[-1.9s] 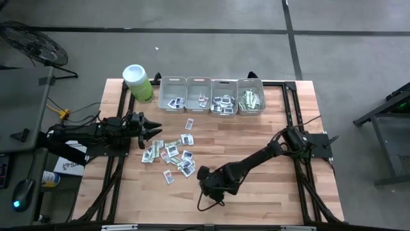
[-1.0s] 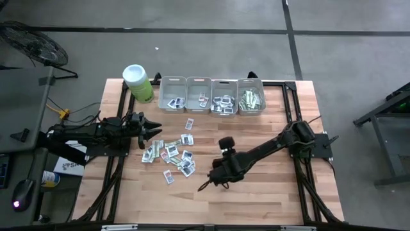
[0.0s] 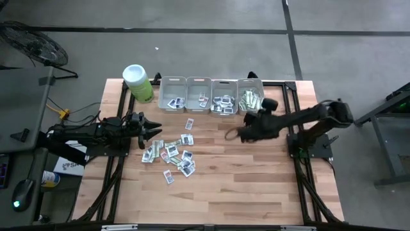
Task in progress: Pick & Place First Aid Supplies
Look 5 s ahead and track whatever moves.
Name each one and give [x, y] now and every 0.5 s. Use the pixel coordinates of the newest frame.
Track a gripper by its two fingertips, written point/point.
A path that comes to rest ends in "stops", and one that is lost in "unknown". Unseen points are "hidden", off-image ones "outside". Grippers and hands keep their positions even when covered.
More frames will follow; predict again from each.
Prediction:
pale green sachet: [259, 108] [256, 104] [252, 100] hidden hidden [251, 98] hidden [251, 98] stops
robot's right gripper: [261, 109]/[261, 109] [258, 96]/[258, 96] [256, 96]/[256, 96] [255, 97]/[256, 91] [226, 107]/[227, 100] [212, 125]/[211, 119] [201, 125]/[199, 119] [189, 132]/[188, 126] [192, 144]/[190, 139] stops

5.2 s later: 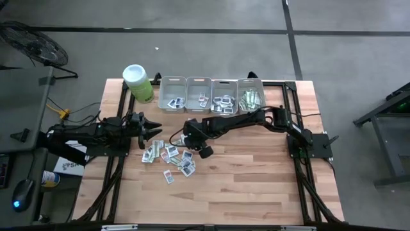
blue and white packet: [186, 139] hidden hidden hidden hidden hidden [204, 119] [215, 108] hidden hidden hidden
robot's right gripper: [192, 146]/[189, 141] [191, 147]/[189, 142] [193, 145]/[192, 141] [193, 142]/[193, 141] [194, 142]/[194, 142] [195, 136]/[195, 136] [206, 125]/[206, 125] [220, 109]/[220, 109] [228, 104]/[228, 104] [228, 106]/[228, 106] [229, 104]/[228, 102]

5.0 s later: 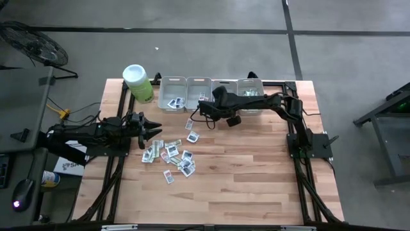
robot's right gripper: [229, 104]/[228, 102] [229, 105]/[227, 101] [209, 127]/[208, 123] [198, 141]/[196, 137] [196, 145]/[194, 140] [195, 145]/[191, 138] [195, 142]/[192, 136] [197, 140]/[195, 133] [200, 139]/[198, 133] [200, 139]/[199, 136] [200, 140]/[200, 139]

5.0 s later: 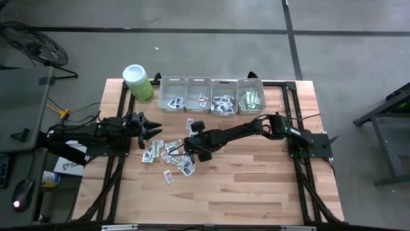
blue and white packet: [193, 132] [199, 135] [207, 130] [213, 118] [218, 105] hidden hidden hidden [225, 100] stops
robot's right gripper: [200, 140]/[200, 139] [200, 141]/[200, 141] [209, 135]/[209, 135] [219, 121]/[219, 121] [226, 108]/[226, 108] [229, 103]/[229, 103] [231, 100]/[230, 99] [231, 101]/[228, 96] [212, 118]/[210, 112] [192, 126]/[192, 119] [192, 133]/[192, 127]

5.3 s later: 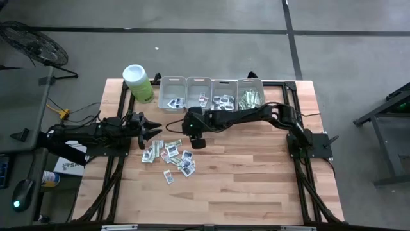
robot's right gripper: [188, 132]/[188, 126] [184, 128]/[185, 122] [187, 128]/[188, 122] [190, 130]/[190, 124] [194, 135]/[193, 129] [200, 147]/[200, 141] [205, 152]/[205, 148] [209, 147]/[209, 147] [208, 122]/[208, 122] [206, 101]/[206, 101] [200, 99]/[200, 99]

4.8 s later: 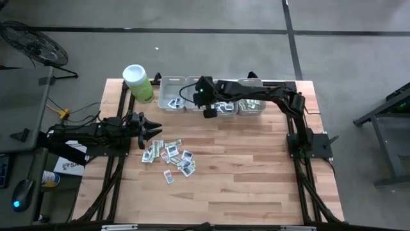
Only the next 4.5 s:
pale green sachet: [176, 143] [176, 143] [176, 143] [176, 143] [176, 143] [176, 143] [176, 143] [178, 141] [181, 134] [184, 128]
robot's right gripper: [200, 99]/[200, 99] [200, 99]/[200, 99] [200, 98]/[200, 93] [196, 105]/[195, 99] [191, 127]/[187, 122] [189, 141]/[185, 138] [182, 142]/[178, 140] [179, 144]/[176, 142] [178, 140]/[178, 139] [184, 132]/[184, 132]

